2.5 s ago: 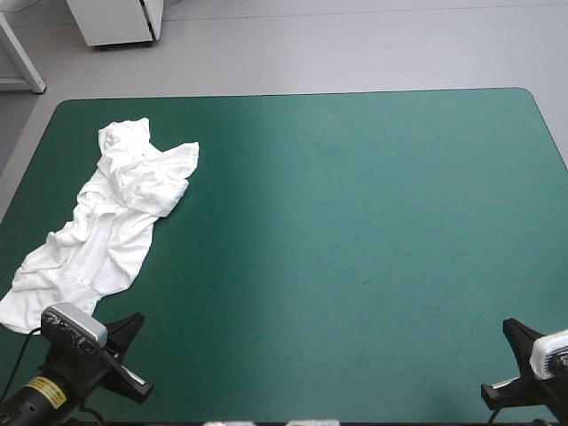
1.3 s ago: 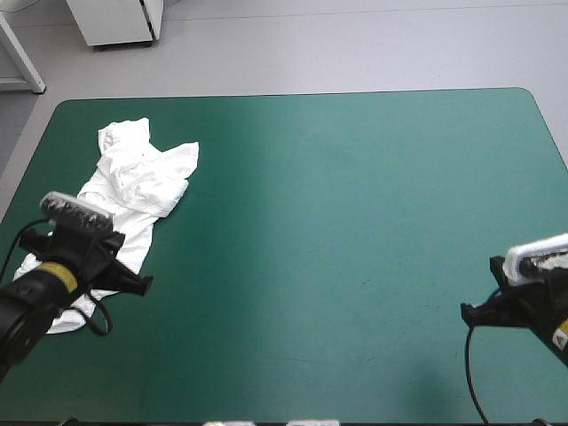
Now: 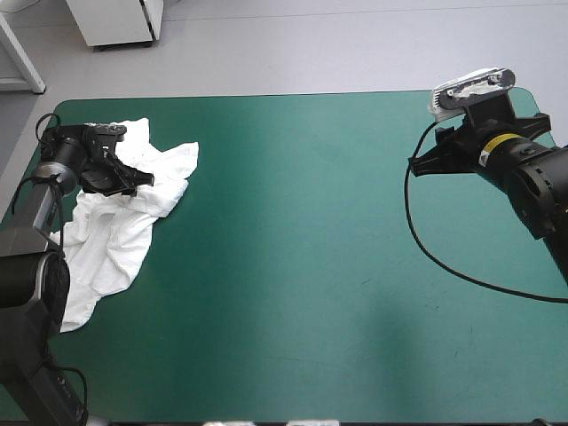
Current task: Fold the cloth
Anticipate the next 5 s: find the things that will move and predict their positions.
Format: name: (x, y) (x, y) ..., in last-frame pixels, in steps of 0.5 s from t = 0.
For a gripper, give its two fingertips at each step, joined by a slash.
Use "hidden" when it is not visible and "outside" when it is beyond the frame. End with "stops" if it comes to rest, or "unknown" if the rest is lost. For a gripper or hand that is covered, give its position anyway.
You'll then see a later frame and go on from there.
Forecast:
white T-shirt: (105, 227) (108, 227) (161, 226) (215, 248) (268, 270) (286, 274) stops
left gripper: (114, 187)/(135, 194) (128, 192)/(133, 195) (196, 199)/(202, 201) (249, 229)/(254, 232) (301, 260)/(305, 263) (257, 246)/(277, 258) (164, 234)/(188, 244) (124, 256)/(150, 264) (139, 267)/(161, 273) (155, 268)/(161, 271) (156, 267)/(162, 270)
right gripper: (437, 134)/(444, 130) (482, 139)/(489, 135) (492, 149)/(499, 145) (502, 162)/(510, 157) (513, 174)/(520, 170) (509, 181)/(517, 177) (502, 186)/(509, 181) (496, 188)/(503, 183) (479, 199)/(488, 195) (426, 237)/(442, 233) (403, 261)/(430, 255)

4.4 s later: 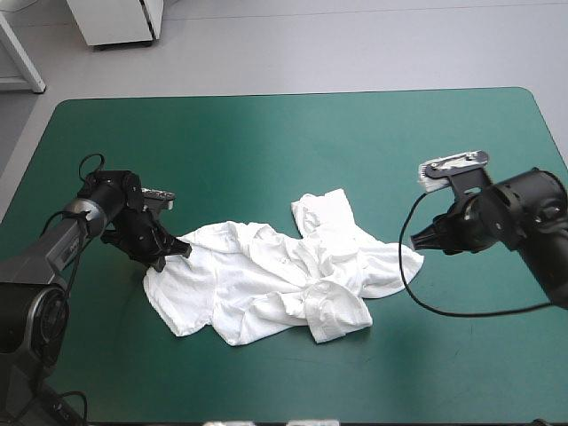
white T-shirt: (286, 274) (286, 274) (286, 274) (285, 273) (287, 259) (293, 246) (293, 293) (301, 276) (309, 252) (313, 241) (313, 241)
left gripper: (155, 268)/(161, 271) (155, 268)/(161, 271) (159, 266)/(165, 269) (160, 260)/(165, 263) (136, 215)/(141, 219) (88, 132)/(94, 138) outside outside outside (195, 166)/(202, 168) (180, 165)/(196, 170)
right gripper: (435, 229)/(447, 225) (403, 259)/(430, 253) (406, 264)/(433, 260) (404, 264)/(419, 262) (423, 214)/(428, 211) (470, 112)/(475, 106) outside outside outside (399, 151)/(407, 150) (419, 143)/(443, 146)

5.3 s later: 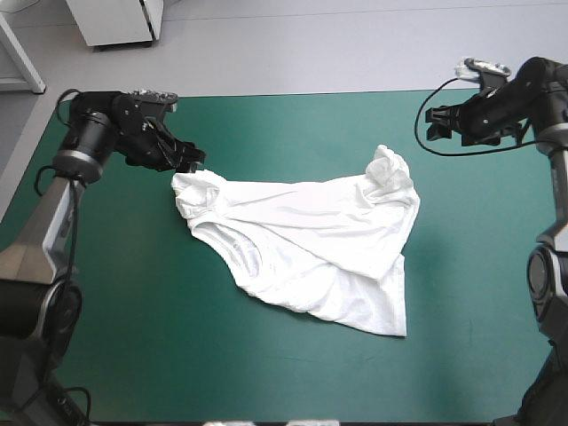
white T-shirt: (313, 241) (313, 241) (313, 241) (313, 241) (313, 241) (313, 241) (313, 239) (305, 235) (290, 210) (287, 172) (283, 201)
left gripper: (170, 165)/(193, 171) (178, 200)/(203, 208) (178, 233)/(202, 245) (198, 229)/(214, 238) (202, 219)/(208, 222) (200, 217)/(206, 220) (200, 224)/(206, 227) (185, 210)/(190, 213) (127, 139)/(133, 145) (44, 69)/(51, 76) (59, 61)/(67, 68)
right gripper: (431, 138)/(465, 144) (433, 204)/(462, 215) (432, 275)/(451, 295) (431, 301)/(450, 319) (415, 319)/(432, 336) (394, 324)/(407, 339) (385, 318)/(393, 326) (396, 266)/(401, 266) (454, 152)/(460, 146) outside outside

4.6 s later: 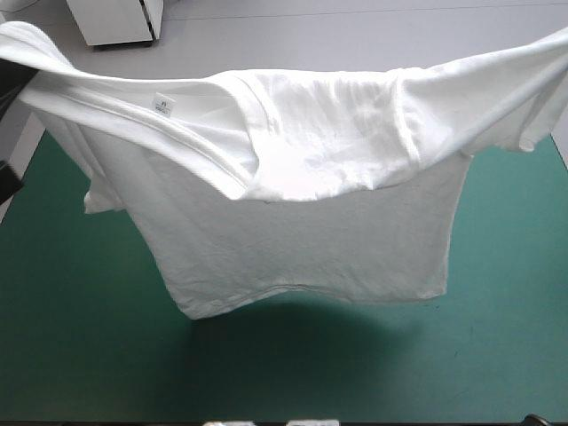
white T-shirt: (288, 167) (282, 208) (276, 243) (293, 246) (295, 251) (296, 257) (296, 264) stops
left gripper: (30, 63)/(38, 70) (65, 61)/(73, 68) (112, 61)/(120, 69) (183, 79)/(188, 84) (215, 86)/(219, 90) (208, 99)/(221, 104) (201, 112)/(221, 118) (153, 147)/(177, 159) (142, 233)/(163, 251) (149, 319)/(168, 333) (152, 368)/(171, 374)
right gripper: outside outside (475, 103)/(481, 95) (424, 109)/(429, 106) (415, 118)/(420, 116) (420, 122)/(439, 122) (426, 125)/(458, 129) (424, 143)/(445, 157) (413, 209)/(434, 231) (414, 267)/(434, 291) (418, 308)/(438, 333)

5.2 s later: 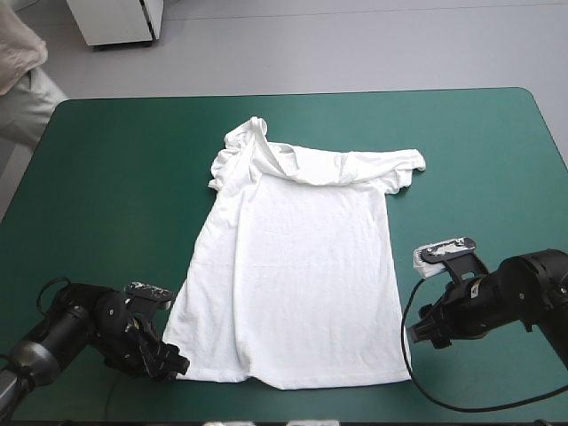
white T-shirt: (296, 264) (296, 264) (295, 263) (293, 255) (291, 247) (311, 203) (315, 171) (309, 124) (325, 63) (313, 101) (312, 137)
left gripper: (156, 376)/(174, 378) (156, 370)/(162, 373) (156, 368)/(162, 370) (171, 345)/(178, 348) (187, 322)/(193, 325) (131, 160)/(137, 167) (85, 36)/(91, 47) outside outside (206, 61)/(210, 66) (199, 153)/(204, 157)
right gripper: (419, 319)/(440, 345) (405, 350)/(425, 372) (387, 367)/(405, 384) (381, 345)/(393, 355) (375, 323)/(381, 327) (475, 159)/(481, 154) (554, 34)/(560, 22) outside outside (424, 65)/(430, 67) (428, 152)/(433, 155)

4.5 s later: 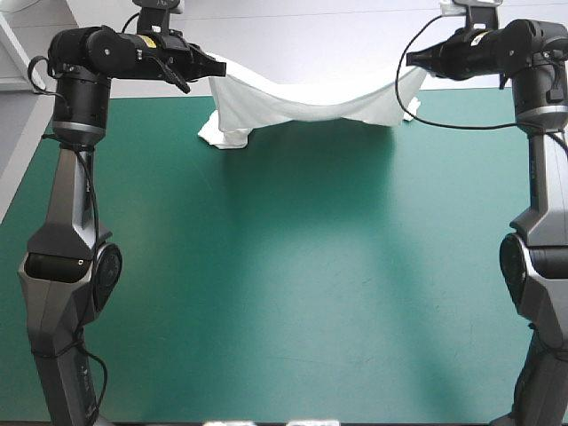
white T-shirt: (312, 101) (312, 138) (311, 174) (314, 202) (317, 230) (319, 257) stops
left gripper: (206, 61)/(210, 66) (199, 155)/(204, 158) (192, 247)/(197, 249) (186, 289)/(192, 291) (181, 331)/(187, 333) (176, 371)/(182, 373) (181, 306)/(196, 310) (186, 241)/(209, 246) (195, 216)/(214, 219) (208, 216)/(214, 218) (208, 216)/(214, 218)
right gripper: (424, 65)/(430, 67) (428, 153)/(433, 157) (432, 241)/(437, 245) (439, 288)/(445, 292) (447, 336)/(454, 340) (455, 381)/(462, 385) (447, 317)/(466, 318) (440, 252)/(470, 252) (429, 224)/(462, 222) (415, 219)/(447, 217) (408, 222)/(433, 221)

